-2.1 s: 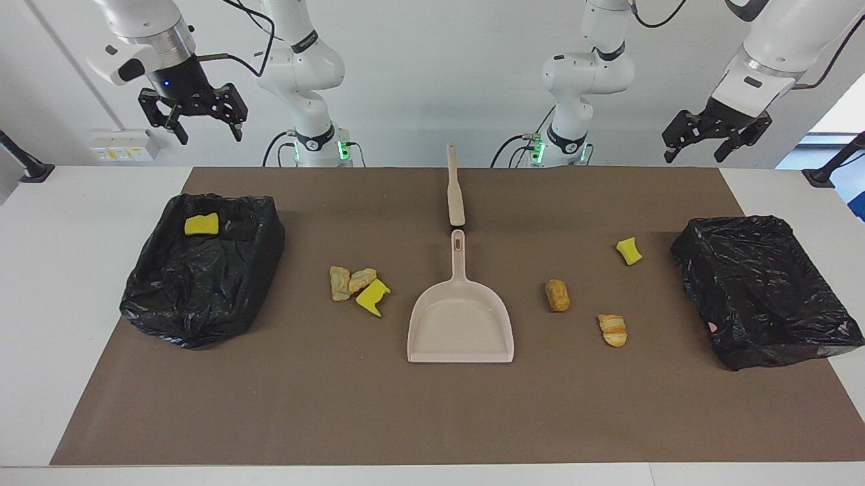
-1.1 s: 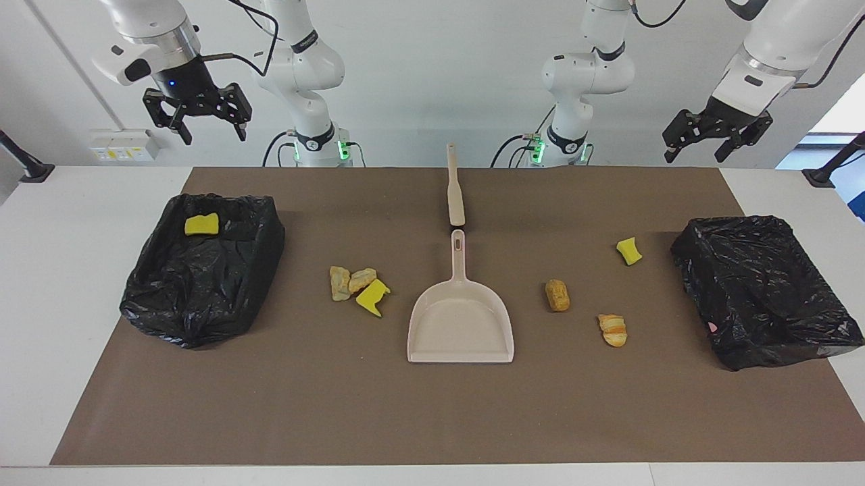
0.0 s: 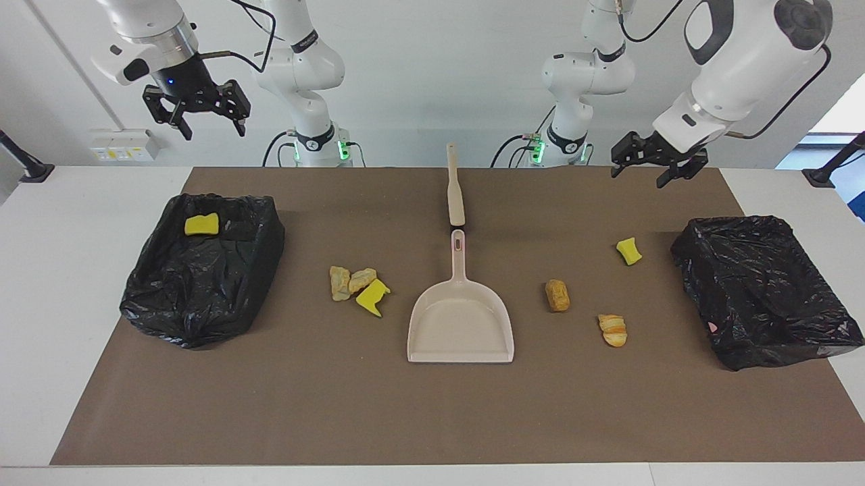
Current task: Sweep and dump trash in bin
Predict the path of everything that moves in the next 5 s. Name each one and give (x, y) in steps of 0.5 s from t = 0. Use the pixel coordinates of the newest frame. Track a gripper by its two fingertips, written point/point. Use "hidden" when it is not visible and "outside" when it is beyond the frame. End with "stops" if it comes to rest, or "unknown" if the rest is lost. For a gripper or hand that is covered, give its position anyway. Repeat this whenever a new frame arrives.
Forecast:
beige hand brush: (454, 192) (454, 192) (454, 192) (454, 192) (454, 192) (454, 192) (460, 193) (471, 194) (531, 207) (603, 223) (644, 227)
robot's left gripper: (617, 174)/(660, 183) (546, 176)/(584, 187) (488, 174)/(522, 182) (450, 170)/(481, 176) (439, 162)/(467, 166) (442, 166)/(462, 168) (447, 169)/(455, 170) (460, 168)/(468, 168) (513, 174)/(522, 172) (581, 198)/(589, 193) (616, 207)/(623, 201)
robot's right gripper: (192, 137)/(241, 133) (189, 127)/(237, 124) (192, 131)/(238, 128) (215, 159)/(260, 155) (269, 199)/(312, 197) (314, 238)/(356, 237) (363, 256)/(404, 257) (409, 265)/(449, 265) (433, 263)/(471, 263) (439, 257)/(476, 256) (448, 257)/(466, 257)

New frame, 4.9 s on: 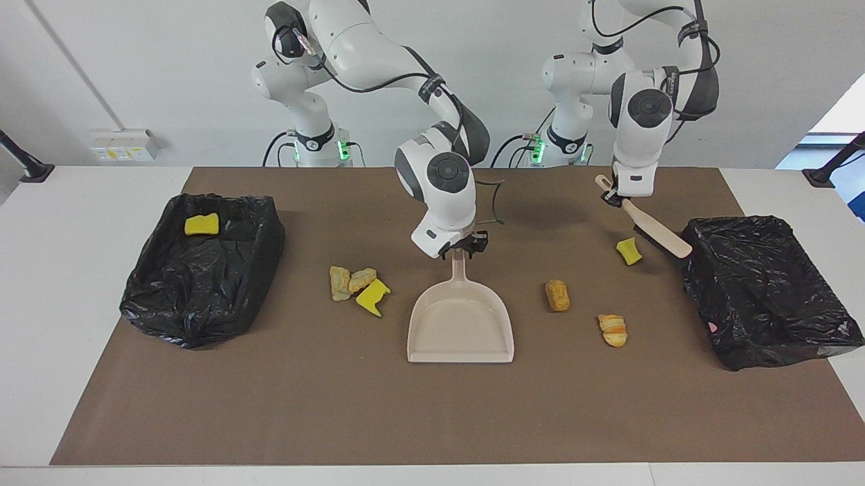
beige dustpan: (459, 313) (458, 313) (467, 315) (460, 308) (435, 285) (441, 268) (447, 266) (456, 264) stops
beige hand brush: (650, 224) (619, 239) (630, 261) (647, 279) (625, 294) (570, 277) (602, 278) (581, 290) (560, 284) (531, 272) (496, 252)
small yellow sponge piece: (629, 251) (611, 248) (608, 271) (619, 288) (605, 290) (546, 277) (547, 282) (547, 282) (537, 275) (513, 259) (472, 239)
brown bread roll: (557, 294) (557, 294) (557, 294) (557, 294) (554, 294) (528, 287) (524, 286) (524, 286) (521, 284) (505, 273) (464, 255)
striped croissant piece: (612, 329) (612, 329) (612, 329) (612, 329) (605, 328) (545, 314) (541, 313) (541, 313) (537, 312) (509, 301) (462, 283)
robot's left gripper: (619, 204)/(626, 198) (601, 210)/(610, 207) (596, 229)/(606, 228) (632, 244)/(642, 243) (612, 260)/(622, 259) (557, 242)/(567, 242) (590, 242)/(600, 242) (566, 254)/(576, 254) (554, 251)/(563, 252) (528, 237)/(538, 239) (493, 218)/(502, 221)
robot's right gripper: (445, 257)/(469, 256) (451, 257)/(464, 257) (451, 258)/(463, 256) (423, 250)/(435, 245) (374, 242)/(383, 233) (382, 242)/(388, 231) (391, 244)/(396, 234) (403, 246)/(407, 236) stops

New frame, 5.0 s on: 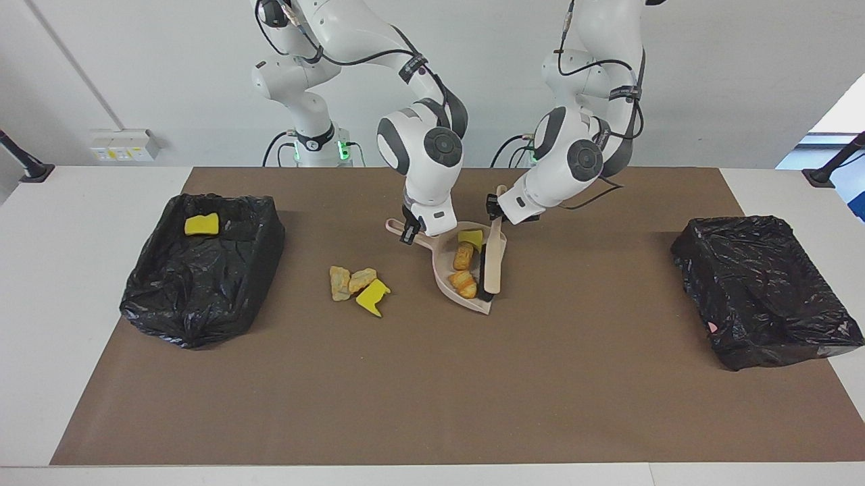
beige dustpan: (461, 262) (461, 262) (449, 265) (397, 255) (304, 238) (205, 229) (155, 214) (148, 221) (146, 232) (133, 231) (122, 229)
beige hand brush: (493, 251) (538, 270) (594, 275) (566, 261) (496, 228) (470, 207) stops
small yellow sponge piece: (472, 239) (474, 242) (465, 244) (421, 236) (338, 222) (244, 214) (195, 202) (191, 214) (199, 226) (186, 228) (175, 229)
brown bread roll: (464, 255) (464, 255) (450, 258) (397, 249) (308, 231) (212, 220) (164, 207) (162, 218) (171, 234) (184, 251) (180, 252)
striped croissant piece: (462, 283) (464, 283) (446, 288) (387, 278) (288, 264) (188, 250) (140, 235) (137, 243) (148, 257) (182, 282) (181, 282)
robot's left gripper: (493, 218)/(501, 220) (528, 233)/(537, 234) (577, 240)/(587, 240) (553, 229)/(563, 228) (481, 199)/(491, 198) (459, 184)/(467, 184) (460, 179)/(469, 178) (462, 187)/(493, 183) (514, 226)/(548, 223) (594, 230)/(632, 230) (639, 202)/(682, 203)
robot's right gripper: (407, 241)/(412, 231) (407, 241)/(412, 231) (391, 237)/(397, 228) (338, 215)/(347, 206) (244, 191)/(257, 182) (155, 176)/(170, 168) (103, 157)/(118, 151) (95, 162)/(110, 157) (88, 173)/(103, 167) (73, 169)/(89, 163) (60, 165)/(77, 158)

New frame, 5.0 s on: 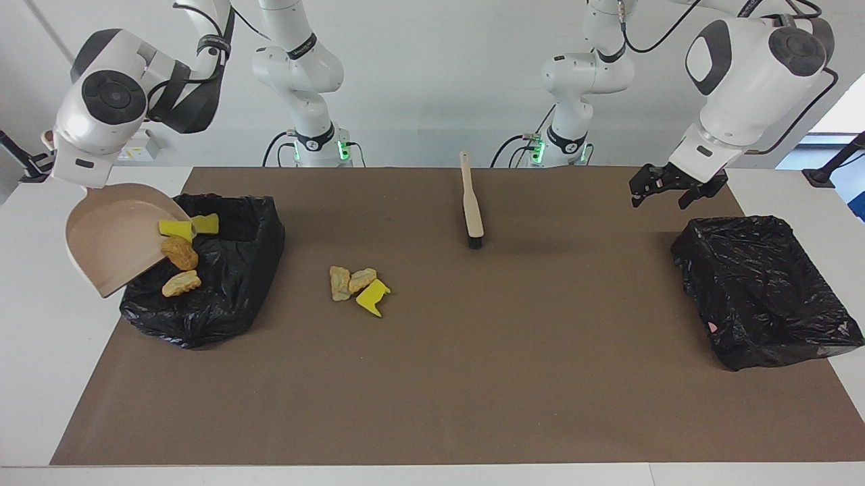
beige dustpan: (123, 229) (113, 223) (106, 212) (97, 201) (134, 220) (191, 253) (284, 289) (382, 325) (456, 338) (492, 333) (498, 334)
brown bread roll: (180, 252) (181, 252) (187, 250) (195, 247) hidden hidden (197, 246) stops
robot's left gripper: (638, 204)/(681, 205) (654, 187)/(700, 187) (658, 186)/(705, 187) (660, 184)/(707, 184) stops
robot's right gripper: (61, 166)/(78, 159) (49, 155)/(66, 148) (36, 139)/(54, 132) (18, 117)/(39, 112) (60, 148)/(80, 143) (147, 177)/(166, 174) (259, 216)/(275, 212) (366, 258)/(381, 256) (444, 273)/(457, 271) (472, 272)/(484, 270) (477, 273)/(489, 271)

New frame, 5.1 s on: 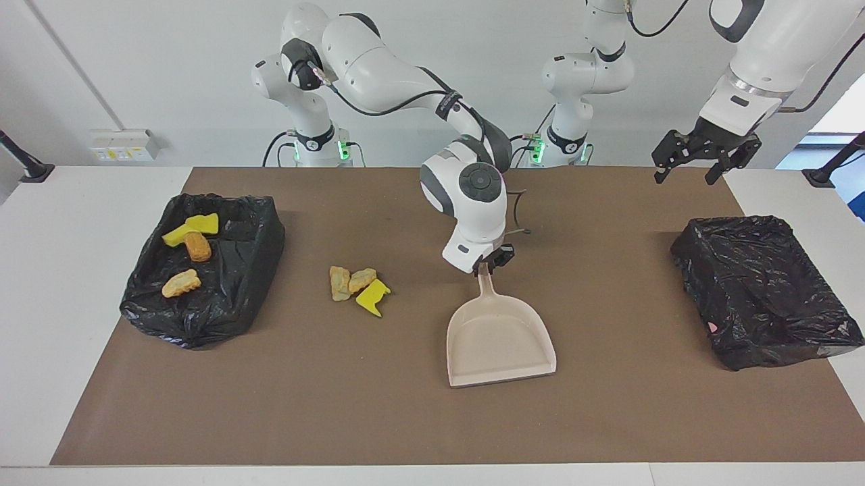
beige dustpan: (499, 335) (499, 335) (499, 335) (499, 335) (499, 335) (499, 335) (499, 335) (508, 340) (551, 362) (572, 368) (569, 342)
robot's left gripper: (662, 179)/(709, 180) (659, 174)/(706, 174) (617, 193)/(663, 196) (532, 246)/(577, 249) (490, 281)/(531, 282) (466, 275)/(503, 274) (470, 270)/(494, 269) (481, 273)/(493, 272) (538, 288)/(552, 290) (599, 297)/(612, 304) (628, 297)/(638, 308)
robot's right gripper: (477, 274)/(489, 272) (462, 275)/(494, 271) (419, 233)/(460, 230) (385, 178)/(426, 177) (392, 153)/(428, 149) (431, 169)/(464, 165) (445, 170)/(476, 165) (447, 166)/(477, 163) (447, 166)/(477, 163) (456, 171)/(479, 168) (463, 175)/(472, 174)

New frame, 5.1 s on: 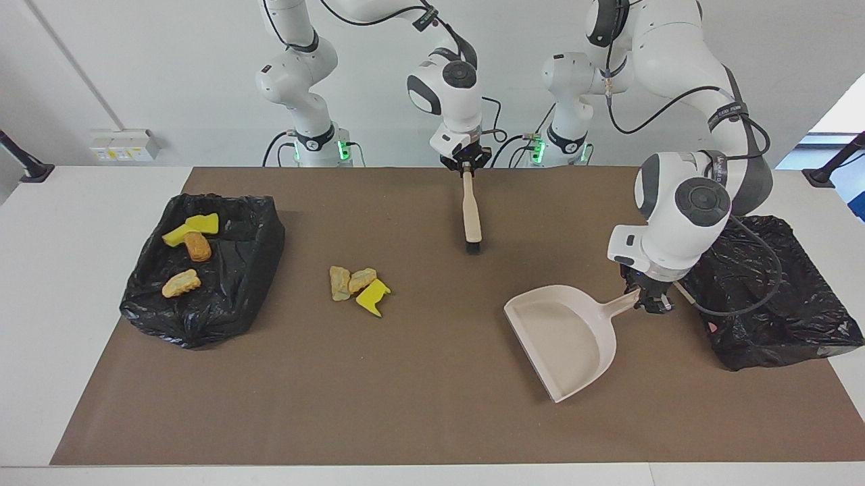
beige dustpan: (568, 336) (548, 303) (538, 297) (524, 290) (519, 288) (513, 286) (501, 282) stops
beige hand brush: (470, 209) (449, 208) (373, 227) (329, 248) (325, 262) (355, 263) (394, 259) (432, 250) (434, 249) (419, 254) (426, 281)
pale oblong bread piece: (339, 282) (339, 282) (339, 282) (339, 282) (346, 283) (371, 282) (410, 278) (447, 272) (463, 269) stops
tan bread chunk: (362, 279) (362, 279) (362, 279) (362, 279) (368, 280) (391, 279) (430, 276) (467, 272) (484, 271) (492, 271) (492, 271)
notched yellow sponge piece: (372, 297) (372, 297) (372, 297) (372, 297) (374, 299) (390, 302) (419, 305) (446, 304) (455, 305) stops
robot's left gripper: (631, 294)/(640, 305) (612, 275)/(618, 287) (603, 271)/(607, 283) (585, 264)/(589, 275) (581, 261)/(585, 272) (571, 258)/(575, 269) (558, 253)/(563, 263) stops
robot's right gripper: (463, 176)/(472, 175) (443, 174)/(452, 174) (375, 185)/(385, 187) (320, 205)/(331, 206) (317, 219)/(327, 219) (349, 219)/(358, 218) (387, 215)/(397, 214) (426, 211)/(436, 209) (446, 199)/(455, 197) (402, 212)/(412, 210) (405, 239)/(414, 236)

